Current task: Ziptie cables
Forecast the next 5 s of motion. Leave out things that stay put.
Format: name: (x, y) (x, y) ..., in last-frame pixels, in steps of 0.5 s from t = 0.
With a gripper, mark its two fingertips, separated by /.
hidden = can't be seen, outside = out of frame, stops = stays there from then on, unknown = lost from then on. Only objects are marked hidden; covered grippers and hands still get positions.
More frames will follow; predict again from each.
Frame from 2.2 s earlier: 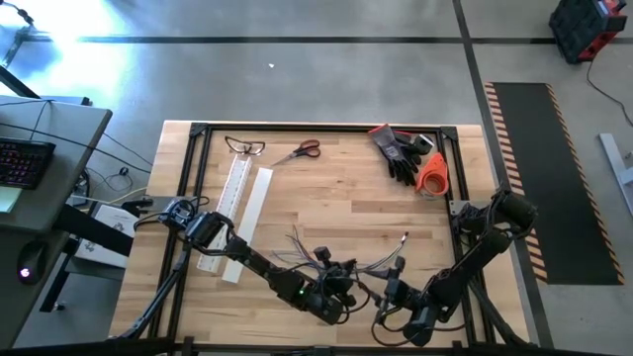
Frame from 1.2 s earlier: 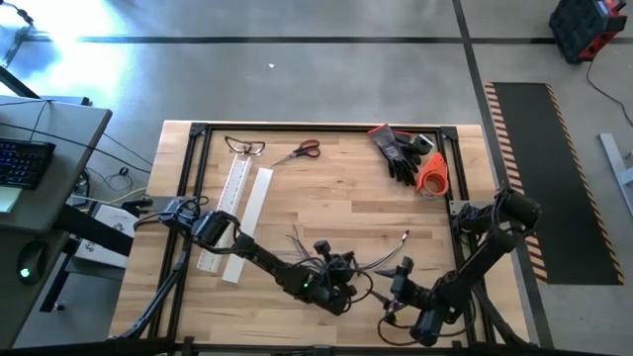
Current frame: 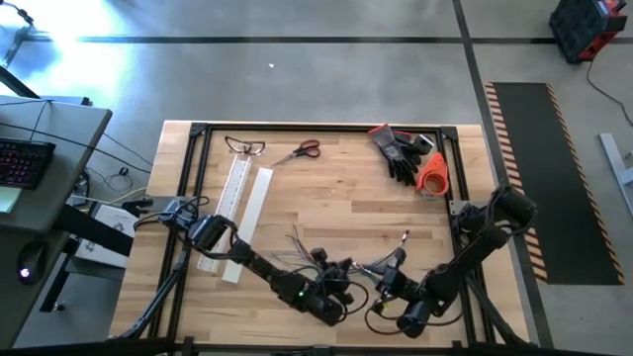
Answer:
black zip tie: (360, 271) (362, 271) (362, 271) (366, 278) (368, 279) (370, 281) stops
robot's left gripper: (351, 258)/(351, 258) (358, 267)/(359, 269) (371, 277)/(371, 289) (373, 281)/(373, 293) (373, 283)/(373, 295) (378, 274)/(376, 286) (378, 284)/(378, 285) (376, 284)/(376, 284) (376, 284)/(376, 284) (376, 281)/(376, 281) (377, 281)/(375, 290)
robot's right gripper: (361, 268)/(361, 267) (372, 274)/(372, 273) (372, 274)/(372, 274) (376, 283)/(376, 283) (377, 281)/(377, 281) (380, 285)/(380, 285) (380, 286)/(380, 286) (386, 304)/(386, 289) (382, 293)/(383, 284) (382, 288)/(382, 288) (379, 286)/(379, 286)

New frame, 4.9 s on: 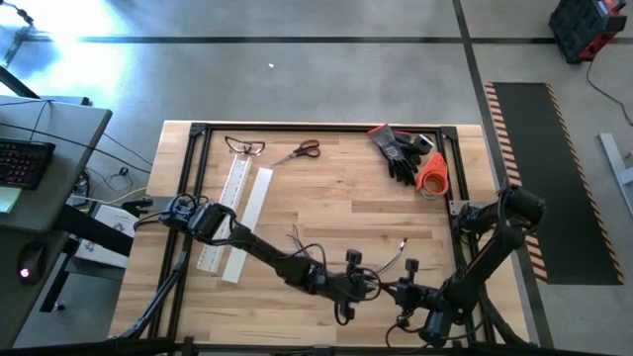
black zip tie: (374, 284) (374, 286) (374, 287) (380, 290) (391, 293) (398, 296) (396, 293) stops
robot's left gripper: (376, 279)/(375, 286) (379, 282)/(377, 290) (379, 290)/(379, 290) (376, 289)/(376, 289) (374, 287)/(374, 287) (368, 287)/(368, 287) (356, 283)/(356, 283) (357, 283)/(357, 283) stops
robot's right gripper: (380, 285)/(380, 285) (378, 289)/(378, 289) (378, 289)/(378, 289) (391, 298)/(391, 298) (419, 300)/(419, 300) (444, 319)/(444, 319) (452, 325)/(452, 325) (401, 315)/(401, 311) (369, 291)/(370, 281) (364, 286)/(364, 280) (369, 285)/(369, 285)

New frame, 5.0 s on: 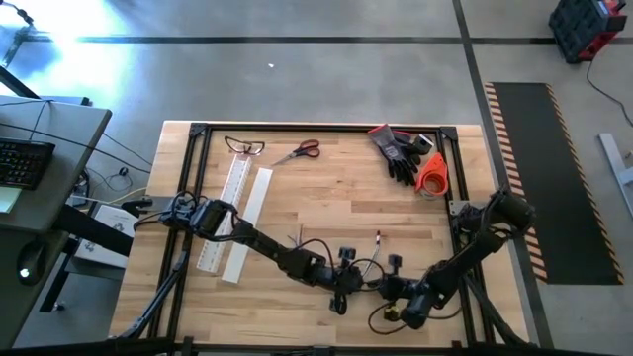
bundle of cables: (332, 273) (343, 277) (340, 279) (337, 278) (336, 278) (336, 278) (336, 278) (337, 278) (344, 280) (340, 281) (338, 281)
black zip tie: (396, 292) (411, 297) (404, 299) (398, 299) (398, 299) (398, 299) (398, 299) (399, 300) (409, 303) (402, 304) (401, 304)
robot's left gripper: (362, 283)/(362, 283) (360, 281)/(360, 281) (376, 289)/(374, 295) (371, 285)/(370, 292) (367, 287)/(367, 289) (367, 285)/(366, 292) (368, 288)/(368, 292) (367, 288)/(367, 288) (371, 290)/(371, 292) (373, 290)/(371, 299) (371, 296)/(371, 297)
robot's right gripper: (370, 285)/(370, 285) (387, 294)/(387, 294) (377, 292)/(377, 292) (371, 290)/(371, 290) (371, 291)/(371, 291) (372, 292)/(372, 292) (372, 292)/(372, 292) (375, 295)/(375, 295) (382, 296)/(382, 296) (374, 295)/(374, 295) (374, 296)/(374, 296)

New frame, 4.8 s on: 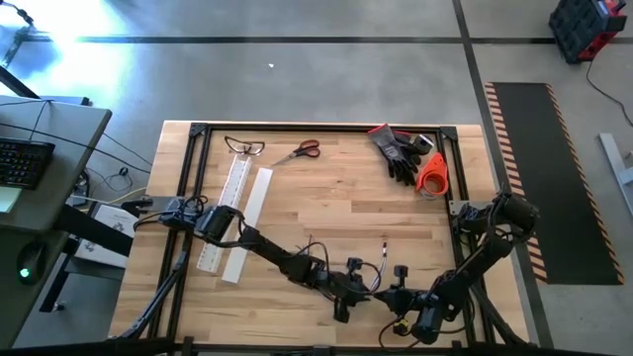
robot's left gripper: (372, 294)/(371, 299) (368, 295)/(368, 295) (365, 291)/(365, 291) (365, 291)/(365, 291) (366, 291)/(366, 291) (364, 292)/(364, 292) (363, 289)/(363, 290) (363, 282)/(362, 292) (361, 279)/(359, 291) (305, 225)/(311, 234) (251, 197)/(264, 204)
robot's right gripper: (374, 296)/(374, 296) (376, 297)/(376, 297) (390, 300)/(390, 300) (385, 301)/(385, 295) (370, 295)/(370, 287) (374, 295)/(374, 295) (387, 298)/(387, 298) (388, 301)/(389, 289) (373, 298)/(373, 285) stops

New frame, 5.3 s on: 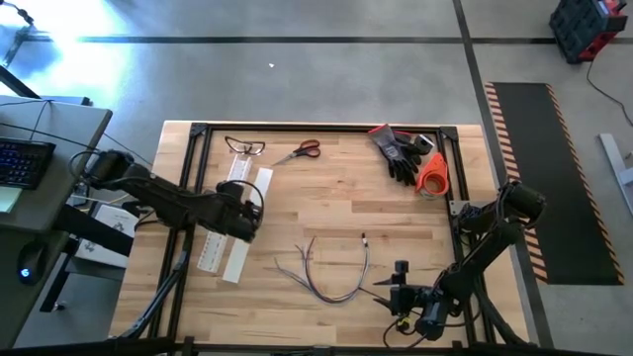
white slotted cable duct: (225, 214) (225, 214) (237, 209) (284, 198) (339, 215) (340, 226) (339, 224) stops
robot's left gripper: (236, 196)/(250, 201) (232, 201)/(244, 205) (240, 203)/(241, 203) (298, 200)/(298, 200) (349, 218)/(349, 218) (347, 234)/(347, 235) (348, 215)/(350, 219) (336, 267)/(338, 272) (324, 276)/(326, 281) (329, 267)/(331, 272) (354, 280)/(357, 296)
robot's right gripper: (373, 298)/(373, 285) (372, 297)/(373, 285) (375, 300)/(375, 287) (387, 306)/(386, 292) (393, 305)/(393, 291) (394, 307)/(393, 293) (384, 294)/(382, 281) (377, 259)/(369, 249) (373, 251)/(366, 246) (377, 252)/(377, 252) (397, 249)/(397, 249)

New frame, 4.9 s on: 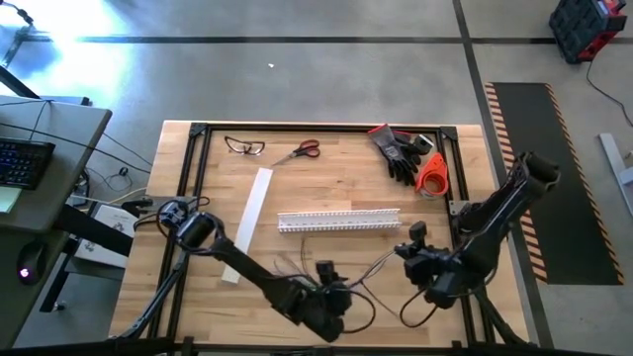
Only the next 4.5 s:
bundle of cables: (330, 276) (330, 275) (337, 272) (344, 269) (341, 270) (337, 272) (333, 274) stops
black zip tie: (391, 311) (395, 307) (391, 305) (387, 311) (381, 311) (377, 315) stops
robot's left gripper: (348, 278)/(350, 292) (361, 269)/(367, 286) (346, 269)/(351, 280) (341, 271)/(341, 271) (333, 275)/(333, 275) (328, 280)/(328, 281) (328, 282)/(328, 282) (324, 289)/(324, 289) (325, 287)/(325, 289) (334, 275)/(338, 288)
robot's right gripper: (395, 251)/(395, 251) (396, 247)/(396, 247) (407, 248)/(407, 248) (421, 260)/(421, 260) (414, 263)/(412, 254) (409, 254)/(407, 244) (406, 258)/(404, 249) (401, 256)/(397, 245) (395, 255)/(394, 253) (397, 257)/(397, 257)

